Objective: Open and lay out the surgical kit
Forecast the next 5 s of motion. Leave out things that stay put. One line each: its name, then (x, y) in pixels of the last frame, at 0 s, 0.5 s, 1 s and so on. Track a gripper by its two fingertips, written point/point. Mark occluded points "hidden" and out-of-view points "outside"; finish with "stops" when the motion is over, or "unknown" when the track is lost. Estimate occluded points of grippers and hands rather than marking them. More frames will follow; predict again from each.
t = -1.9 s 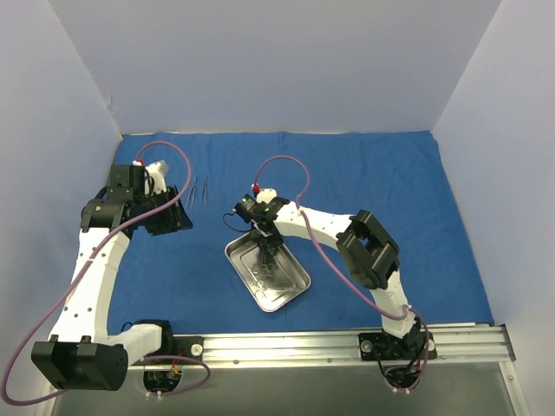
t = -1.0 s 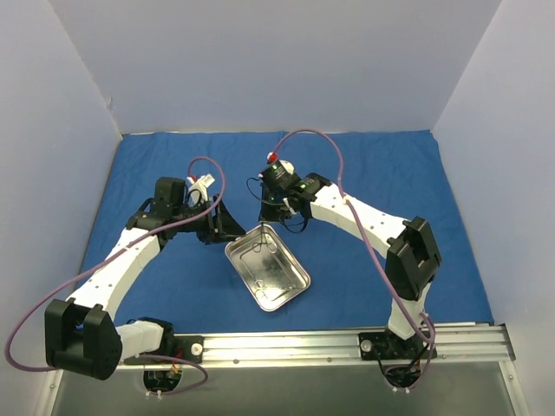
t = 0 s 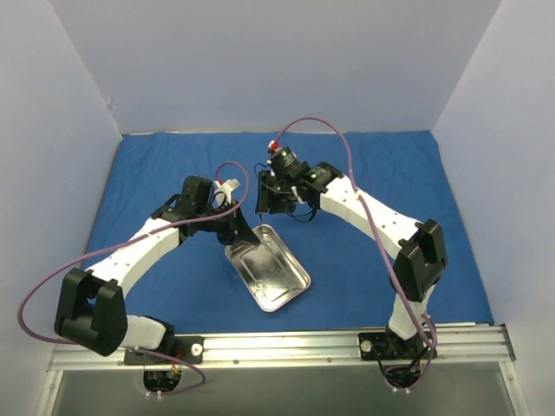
ring-handled steel forceps: (261, 232) (258, 225) (258, 219) (263, 217) (274, 235) (261, 263) (247, 287) (241, 299) hidden (251, 281) (230, 223)
left gripper: (260, 242)/(257, 244) (257, 238)/(255, 242) (257, 232)/(253, 236) (256, 231)/(249, 236) (234, 236)/(221, 245) (241, 256)/(224, 265) (243, 272)/(232, 284) (234, 287)/(226, 303) (242, 295)/(237, 306) (248, 285)/(245, 291) (225, 223)/(223, 228)
right gripper: (256, 212)/(269, 213) (260, 222)/(269, 223) (261, 229)/(266, 231) (267, 233)/(271, 236) (280, 250)/(284, 253) (271, 275)/(274, 278) (259, 295)/(263, 299) (253, 309)/(258, 312) (252, 314)/(256, 318) (254, 284)/(268, 287) (294, 226)/(318, 233)

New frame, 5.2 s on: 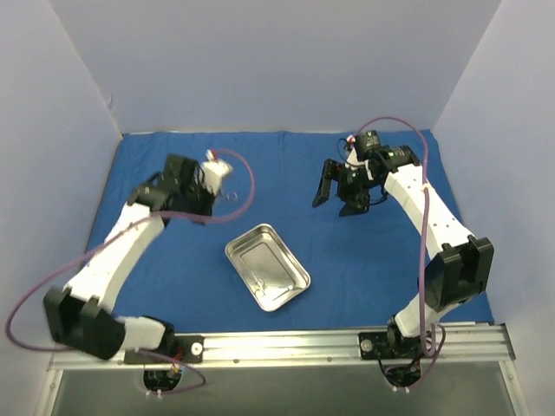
ring-handled steel forceps: (220, 196) (182, 179) (175, 182) (179, 187) stops
steel surgical scissors: (274, 288) (274, 288) (274, 288) (274, 288) (275, 288) (277, 288) (275, 285) (271, 278) (268, 270) (268, 271) (271, 273)
left gripper: (214, 196)/(212, 201) (180, 187)/(177, 191) (176, 192)/(172, 194) (181, 195)/(176, 198) (182, 189)/(172, 193) (183, 178)/(167, 184) (201, 180)/(174, 191) (209, 191)/(184, 203) (221, 210)/(200, 221) (225, 205)/(207, 216) (227, 205)/(211, 215)
right gripper: (313, 206)/(340, 215) (308, 208)/(335, 215) (296, 216)/(322, 219) (278, 229)/(303, 225) (262, 260)/(280, 256) (260, 286)/(271, 295) (265, 283)/(276, 289) (268, 271)/(277, 275) (267, 260)/(277, 263) (267, 270)/(279, 271) (275, 277)/(285, 280)

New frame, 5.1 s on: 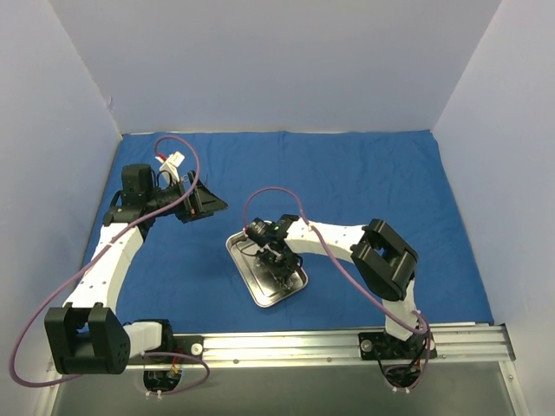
steel surgical scissors: (272, 274) (270, 265) (270, 261) (269, 259) (269, 256) (269, 255) (269, 255) (270, 256) (262, 260) (249, 268) (250, 270)
left gripper: (228, 205)/(212, 215) (236, 213)/(219, 224) (239, 227)/(219, 237) (240, 227)/(220, 238) (240, 228)/(221, 238) (240, 229)/(221, 239) (240, 230)/(221, 241) (240, 232)/(220, 243) (244, 239)/(224, 252) (251, 249)/(229, 264) (241, 247)/(221, 262)
right gripper: (277, 279)/(287, 282) (269, 266)/(280, 266) (254, 253)/(270, 249) (258, 249)/(272, 247) (261, 245)/(274, 246) (265, 246)/(276, 247) (270, 255)/(280, 254) (275, 264)/(284, 262) (269, 267)/(277, 263) (255, 264)/(264, 260) (240, 262)/(254, 263)

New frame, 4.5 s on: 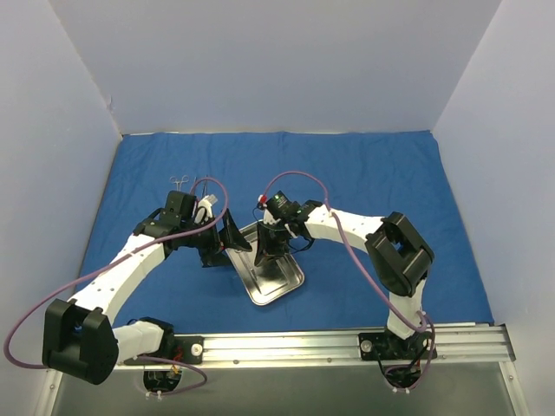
left gripper: (251, 250)/(230, 264) (242, 247)/(222, 262) (236, 246)/(217, 262) (234, 246)/(215, 263) (235, 245)/(212, 260) (230, 244)/(209, 258) (229, 248)/(210, 260) (228, 249)/(209, 261) (227, 252)/(208, 264) stops
right gripper: (256, 264)/(265, 260) (242, 262)/(255, 262) (237, 262)/(253, 265) (243, 255)/(259, 256) (252, 243)/(266, 240) (255, 249)/(264, 247) (248, 258)/(257, 256) (237, 253)/(250, 253) (234, 254)/(248, 255) (238, 260)/(250, 262) (244, 248)/(258, 248)

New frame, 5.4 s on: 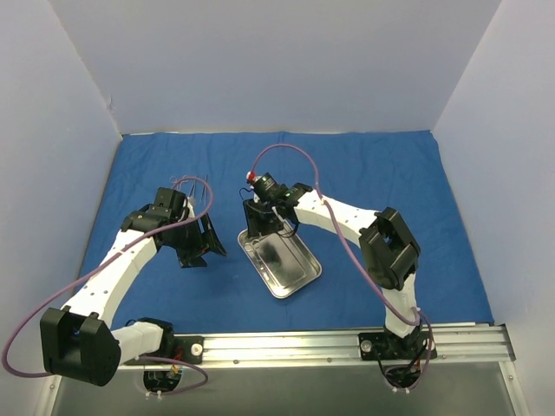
right gripper: (250, 237)/(265, 234) (254, 258)/(267, 257) (257, 262)/(268, 263) (264, 256)/(273, 258) (273, 252)/(282, 254) (266, 254)/(277, 254) (263, 248)/(272, 250) (262, 243)/(272, 244) (265, 252)/(276, 250) (265, 260)/(276, 257) (262, 266)/(274, 265)

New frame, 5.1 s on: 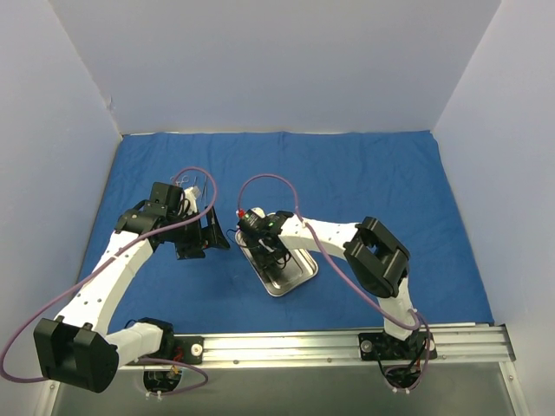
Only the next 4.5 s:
steel surgical scissors: (263, 263) (259, 261) (256, 258) (255, 256) (255, 255) (259, 253) (263, 250) (266, 248) (263, 251) (261, 252)
left gripper: (230, 248)/(205, 257) (232, 248)/(206, 257) (234, 247)/(210, 257) (237, 247)/(216, 257) (239, 246)/(219, 257) (239, 246)/(219, 257) (239, 246)/(219, 257) (239, 247)/(219, 258) (244, 254)/(226, 265) (250, 252)/(234, 262)
right gripper: (262, 268)/(273, 267) (261, 267)/(272, 266) (263, 261)/(271, 260) (263, 260)/(270, 256) (259, 263)/(267, 258) (262, 263)/(270, 259) (266, 263)/(273, 259) (268, 263)/(276, 259) (262, 265)/(269, 261) (259, 265)/(267, 261)

